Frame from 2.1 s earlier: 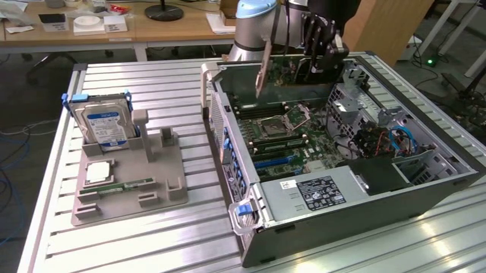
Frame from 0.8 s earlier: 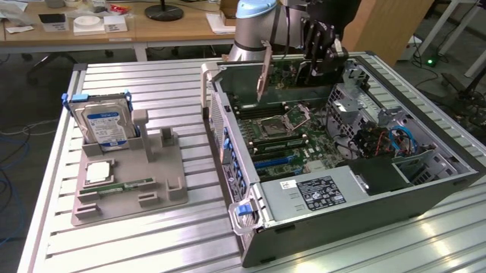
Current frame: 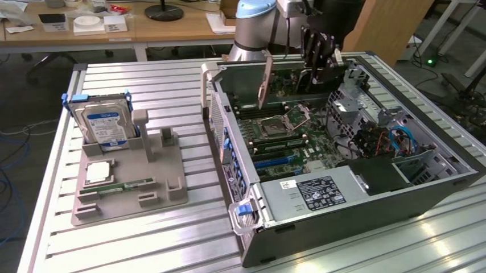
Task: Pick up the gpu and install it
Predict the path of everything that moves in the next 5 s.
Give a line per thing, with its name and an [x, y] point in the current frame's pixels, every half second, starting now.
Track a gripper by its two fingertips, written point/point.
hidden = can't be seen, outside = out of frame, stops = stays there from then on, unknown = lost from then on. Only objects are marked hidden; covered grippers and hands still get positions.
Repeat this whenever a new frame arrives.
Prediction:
graphics card with metal bracket: [300, 81] [298, 85] [297, 89] [295, 94] [293, 98] [292, 102] [290, 107] [289, 111] [287, 116] [286, 121] [285, 124]
gripper: [307, 85]/[310, 92] [305, 90]/[309, 96] [302, 94]/[305, 101] [302, 97]/[305, 104] [300, 100]/[304, 106] [295, 104]/[299, 111] [294, 108]/[297, 114] [289, 111]/[292, 118] [290, 117]/[292, 123] [291, 123]/[294, 130] [289, 126]/[292, 133]

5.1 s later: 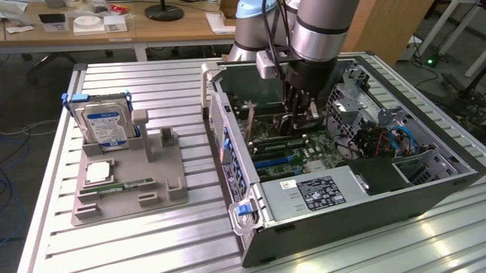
graphics card with metal bracket: [285, 125] [283, 128] [282, 132] [281, 135] [280, 137] [279, 140] [279, 142] [278, 144] stops
gripper: [289, 127]/[292, 134] [288, 130]/[291, 137] [287, 133]/[290, 140] [286, 136]/[288, 143] [285, 139]/[288, 146] [283, 143]/[286, 149] [282, 146]/[285, 153] [282, 148]/[285, 155] stops

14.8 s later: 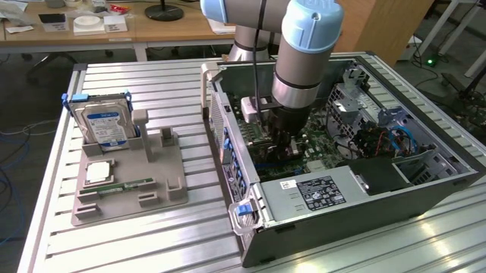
gripper: [274, 155]/[277, 162] [274, 155]/[277, 162] [274, 156]/[276, 163] [273, 158]/[276, 164] [273, 158]/[276, 164] [274, 156]/[277, 164] [275, 152]/[278, 161] [277, 146]/[280, 156] [279, 140]/[283, 150] [280, 139]/[284, 148] [281, 143]/[282, 144]

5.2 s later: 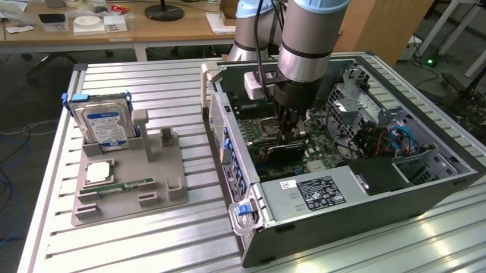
gripper: [282, 143]/[282, 143] [282, 143]/[282, 143] [282, 143]/[282, 143] [281, 143]/[281, 143] [277, 144]/[277, 144] [273, 144]/[273, 145] [274, 141]/[274, 141] [273, 140]/[273, 141] [271, 141]/[271, 141] [267, 142]/[267, 142] [262, 142]/[262, 142]

